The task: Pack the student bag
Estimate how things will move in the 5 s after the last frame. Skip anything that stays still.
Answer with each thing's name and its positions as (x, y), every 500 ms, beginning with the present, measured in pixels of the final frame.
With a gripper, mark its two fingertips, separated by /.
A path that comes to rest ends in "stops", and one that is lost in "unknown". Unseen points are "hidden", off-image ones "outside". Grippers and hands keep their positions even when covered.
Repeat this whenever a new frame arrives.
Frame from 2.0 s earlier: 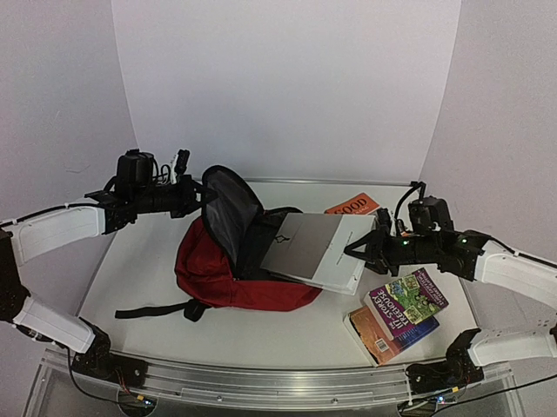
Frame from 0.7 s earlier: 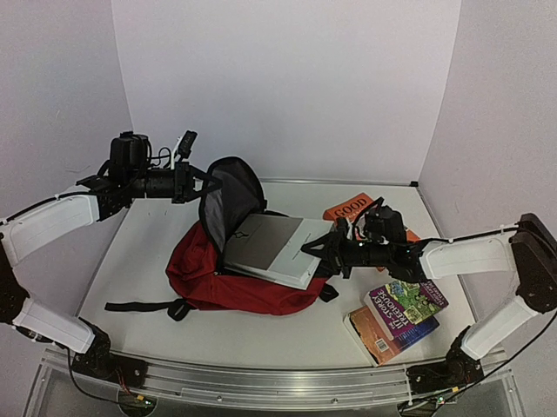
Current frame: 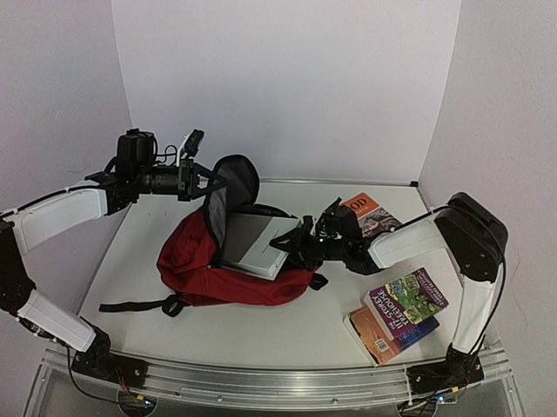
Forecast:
red backpack: (231, 248) (231, 243) (232, 244) (238, 248) (240, 249) (231, 247) (231, 251) (242, 258) stops
grey and white book: (251, 244) (228, 234) (228, 237) (237, 243) (239, 245) (225, 244) (225, 244) (234, 246) stops
robot's left gripper: (227, 182)/(227, 182) (233, 172)/(233, 172) (235, 173)/(235, 173) (226, 175)/(226, 175) (226, 177)/(226, 177) (226, 185)/(226, 185) (202, 198)/(202, 198) (174, 244)/(174, 244) (182, 245)/(182, 245) (181, 227)/(186, 221) (152, 224)/(168, 205)
robot's right gripper: (271, 245)/(276, 254) (249, 238)/(257, 248) (245, 235)/(261, 246) (262, 231)/(289, 233) (271, 250)/(288, 251) (265, 241)/(267, 242) (271, 234)/(280, 237) (300, 233)/(318, 239) (302, 210)/(331, 219) (373, 222)/(399, 236) (406, 226)/(424, 243)

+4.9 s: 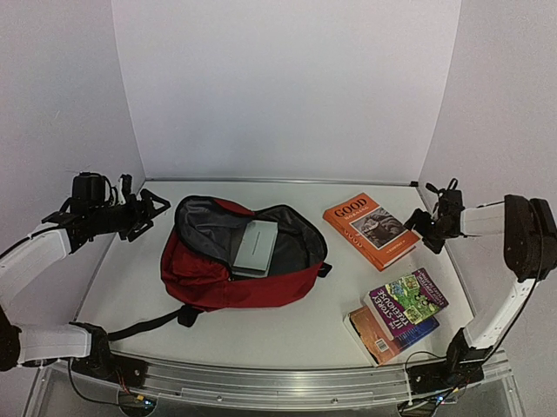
orange Good Morning book: (370, 229) (369, 229) (369, 223) (374, 214) (382, 202) (333, 179) (301, 184) (289, 187) (280, 193) (273, 197) (264, 188)
robot's left gripper: (152, 222)/(168, 204) (146, 232)/(164, 211) (147, 233)/(164, 212) (149, 231)/(165, 209) (167, 210)/(178, 190) (204, 200)/(215, 180) (216, 200)/(224, 181) (218, 201)/(226, 182) (224, 186)/(226, 171) (228, 183)/(228, 177) (219, 170)/(219, 166)
robot's right gripper: (405, 225)/(424, 242) (404, 230)/(414, 242) (407, 230)/(410, 233) (415, 218)/(416, 219) (417, 196)/(417, 196) (379, 164)/(379, 164) (359, 163)/(359, 163) (356, 163)/(356, 163) (350, 166)/(350, 166) (342, 172)/(342, 173) (338, 163)/(339, 182)

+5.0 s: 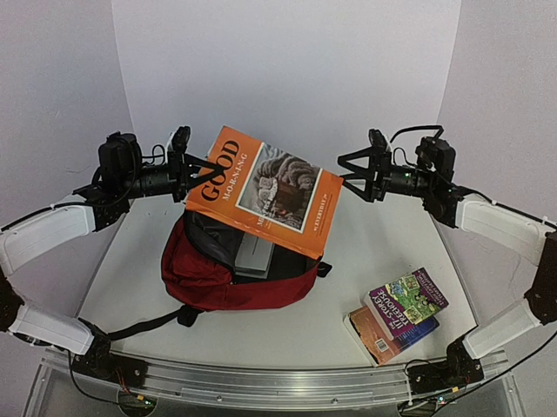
red backpack: (238, 255) (238, 255) (238, 255) (238, 255) (238, 255) (238, 255) (238, 255) (235, 250) (233, 247) (229, 245) (204, 240)
orange Good Morning book: (265, 190) (258, 169) (261, 167) (271, 172) (296, 193) (312, 221) (314, 237) (300, 245) (281, 245) (263, 237) (244, 232)
robot's left gripper: (221, 173)/(221, 169) (209, 156)/(209, 152) (211, 156)/(211, 152) (208, 180)/(210, 161) (170, 213)/(189, 192) (187, 232)/(202, 216) (202, 226)/(204, 223) (210, 198)/(210, 198) stops
robot's right gripper: (338, 162)/(338, 180) (331, 177)/(332, 197) (311, 181)/(308, 195) (309, 178)/(308, 181) (334, 195)/(335, 198) (345, 226)/(347, 230) (342, 240)/(344, 244) (333, 248)/(335, 252) (312, 247)/(314, 252) (292, 239)/(294, 244) (258, 235)/(261, 241)

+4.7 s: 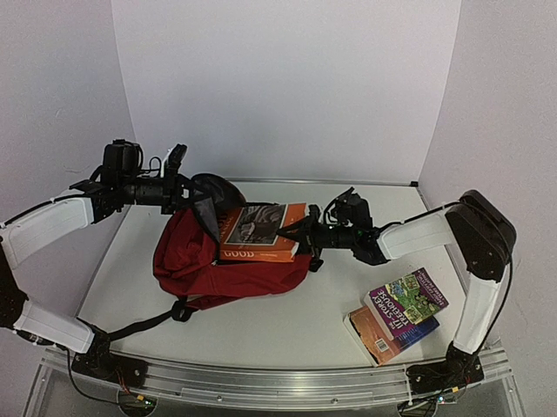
red backpack: (204, 240) (204, 240) (204, 240) (215, 249) (228, 259) (232, 259) (230, 259) (228, 259) (226, 252) (225, 248) (225, 248)
grey and white book: hidden hidden hidden hidden hidden (225, 261) (223, 255) (221, 249) (219, 242) (218, 237) (218, 237)
orange Good Morning book: (256, 233) (233, 232) (210, 231) (215, 241) (223, 253) (222, 250) (220, 249) (218, 249) (215, 241) (213, 235) (213, 235)
purple Treehouse book: (406, 303) (406, 303) (406, 303) (406, 303) (406, 303) (406, 303) (406, 303) (406, 303) (406, 303) (401, 300) (387, 289)
blue and orange paperback book: (391, 328) (391, 328) (391, 328) (391, 328) (391, 328) (391, 328) (391, 328) (391, 328) (391, 328) (388, 326) (379, 317)
robot's left gripper: (210, 193)/(210, 193) (208, 193)/(208, 193) (215, 195)/(215, 195) (245, 205)/(245, 205) (266, 205)/(266, 205) (252, 207)/(252, 207) (202, 218)/(202, 218) (179, 243)/(179, 243) (181, 223)/(181, 223) (168, 222)/(177, 210) (164, 225)/(178, 208)
robot's right gripper: (277, 234)/(279, 238) (245, 226)/(248, 234) (230, 226)/(235, 233) (254, 239)/(259, 246) (245, 247)/(247, 253) (241, 239)/(252, 249) (259, 220)/(282, 230) (318, 221)/(349, 231) (396, 243)/(422, 265) (414, 276)/(435, 304) (402, 295)/(420, 324)

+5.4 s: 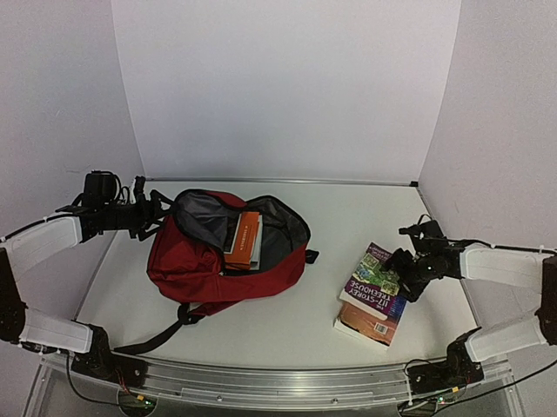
purple Treehouse book: (375, 281) (350, 268) (350, 268) (349, 269) (346, 267) (347, 235) (319, 249) (308, 259) (304, 248) (298, 211) (300, 201)
blue and orange paperback book: (372, 310) (361, 290) stops
robot's left gripper: (164, 224)/(178, 206) (160, 222)/(174, 205) (151, 219)/(165, 203) (149, 223)/(163, 206) (152, 219)/(164, 202) (190, 204)/(203, 193) (256, 210)/(271, 213) (273, 226)/(280, 227) (274, 233)/(276, 233) (255, 184)/(258, 183) (253, 164)/(254, 162)
robot's right gripper: (380, 271)/(397, 293) (356, 246)/(373, 266) (351, 235)/(375, 243) (347, 243)/(358, 248) (349, 233)/(352, 235) (356, 189)/(359, 191) (304, 193)/(306, 194) (299, 202)/(300, 203) (298, 186)/(310, 191) (334, 178)/(341, 191) (334, 179)/(332, 193)

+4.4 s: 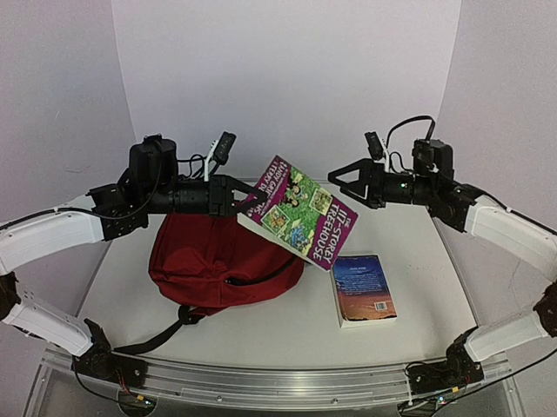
red backpack: (225, 252) (225, 252) (225, 252) (225, 252) (225, 252) (225, 252) (227, 251) (237, 245) (231, 245) (225, 245) (219, 245)
purple Treehouse book: (298, 213) (300, 203) (302, 194) (304, 184) (321, 193) (338, 201) (345, 208) (317, 208) (286, 217) (255, 225) (226, 233)
robot's left gripper: (262, 197)/(265, 196) (252, 168)/(254, 166) (253, 166)/(254, 164) (247, 189)/(260, 181) (268, 236)/(301, 246) (269, 241)/(297, 260) (264, 226)/(265, 226) (229, 186)/(229, 186) (217, 193)/(217, 194) stops
robot's right gripper: (329, 178)/(340, 189) (336, 180)/(336, 195) (332, 178)/(328, 185) (331, 185)/(332, 188) (364, 200)/(370, 203) (367, 203)/(372, 205) (365, 206)/(370, 208) (339, 203)/(343, 208) (305, 229)/(309, 233) (272, 230)/(275, 235) (244, 230)/(251, 237)

